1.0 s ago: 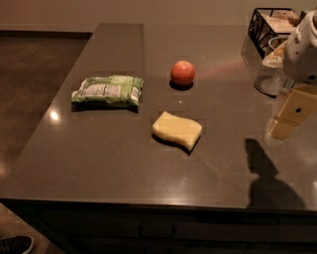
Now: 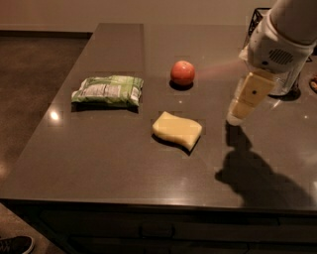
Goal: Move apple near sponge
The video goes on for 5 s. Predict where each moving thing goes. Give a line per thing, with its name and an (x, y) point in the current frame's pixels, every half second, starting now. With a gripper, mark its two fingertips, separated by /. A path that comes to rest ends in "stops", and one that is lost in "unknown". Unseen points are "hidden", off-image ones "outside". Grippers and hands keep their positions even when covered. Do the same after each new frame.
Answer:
red apple: (183, 73) (183, 73) (183, 73) (183, 73) (181, 74) (179, 75) (178, 75) (184, 82) (191, 89) (198, 98) (201, 103)
robot gripper: (233, 121)/(243, 56) (202, 104)/(221, 54) (176, 91)/(198, 56) (166, 89)/(188, 61) (166, 87)/(184, 66) (169, 86)/(180, 69) (168, 85)/(179, 68) (175, 93)/(185, 75) (181, 101)/(192, 81) (188, 110)/(199, 90) (190, 115)/(202, 95)

